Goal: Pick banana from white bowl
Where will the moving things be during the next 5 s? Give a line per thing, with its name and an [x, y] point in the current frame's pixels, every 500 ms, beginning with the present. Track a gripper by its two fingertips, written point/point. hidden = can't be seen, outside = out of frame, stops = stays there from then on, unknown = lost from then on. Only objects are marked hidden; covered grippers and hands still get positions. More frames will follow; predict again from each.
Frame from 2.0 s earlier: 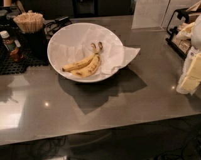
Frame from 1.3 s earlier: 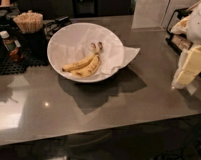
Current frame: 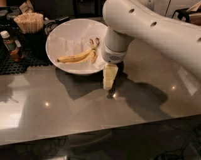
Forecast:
robot gripper: [107, 88]/[104, 44] [109, 89]/[107, 35] [113, 89]/[113, 27] [112, 89]/[113, 27] [116, 84]/[117, 26] [122, 77]/[122, 25] [128, 71]/[127, 23] [115, 61]/[102, 18] [107, 54]/[85, 12] [104, 54]/[82, 13] [99, 53]/[74, 14]

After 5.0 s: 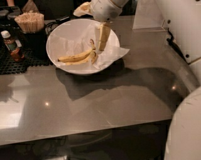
robot gripper: [99, 53]/[74, 14] [93, 51]/[67, 13] [89, 52]/[62, 16] [89, 61]/[68, 26] [91, 66]/[73, 33] [89, 62]/[68, 30] [86, 58]/[63, 27] [89, 57]/[66, 26] [90, 52]/[66, 21] [87, 45]/[63, 12] [86, 49]/[65, 16]

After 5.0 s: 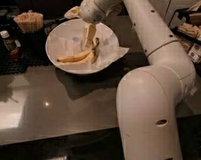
robot gripper: [86, 49]/[65, 16] [90, 57]/[72, 26] [92, 63]/[73, 32] [92, 63]/[74, 32] [92, 63]/[75, 31] [87, 55]/[71, 27] [82, 47]/[67, 24] [80, 50]/[62, 25] [77, 51]/[61, 28] [79, 49]/[65, 26] [79, 49]/[65, 26]

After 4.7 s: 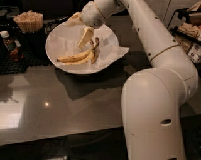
yellow banana: [77, 57] [77, 57] [77, 57] [77, 57] [77, 57] [77, 56] [79, 56] [79, 56] [79, 56] [80, 56] [83, 55]
robot gripper: [79, 48]/[66, 25] [78, 50]/[65, 27] [72, 52]/[60, 34] [70, 58]/[58, 40] [70, 62]/[60, 46] [71, 64]/[63, 51] [70, 63]/[65, 53] [69, 63]/[65, 53] [68, 61]/[65, 53] [68, 57]/[66, 51] [72, 52]/[70, 47]

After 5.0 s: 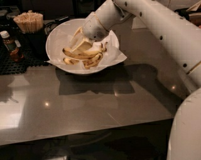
robot gripper: [72, 52]/[70, 47] [76, 50]/[74, 45] [75, 50]/[73, 46] [74, 51]/[72, 46] [75, 50]/[73, 46] [76, 51]/[73, 45] [76, 55]/[71, 43] [76, 57]/[70, 43] [74, 57]/[69, 46] [74, 58]/[70, 48] [72, 60]/[70, 49]

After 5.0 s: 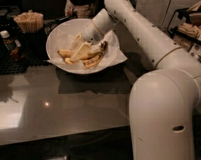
yellow banana: [81, 55] [81, 55] [81, 55] [80, 55] [79, 55] [78, 55] [80, 56] [85, 56] [91, 55] [94, 51] [88, 38]
brown-spotted banana: [88, 62] [88, 62] [88, 62] [86, 63] [86, 63] [85, 63] [85, 64] [88, 65] [94, 67] [98, 68] [98, 68]
white bowl: [83, 47] [83, 47] [83, 47] [82, 47] [81, 47] [81, 47] [81, 47] [84, 47] [90, 48] [93, 49] [93, 49]
white paper liner: [87, 51] [87, 51] [87, 51] [85, 51] [85, 51] [85, 51] [84, 52] [86, 52] [92, 53] [95, 53] [96, 51]
robot gripper: [72, 60]/[70, 49] [72, 60]/[71, 50] [71, 62]/[70, 51] [69, 60]/[69, 50] [68, 59]/[68, 50] [68, 59]/[67, 50] [70, 58]/[71, 49] [75, 57]/[77, 48] [81, 54]/[83, 45] [84, 48]/[87, 39] [80, 32]/[81, 21]

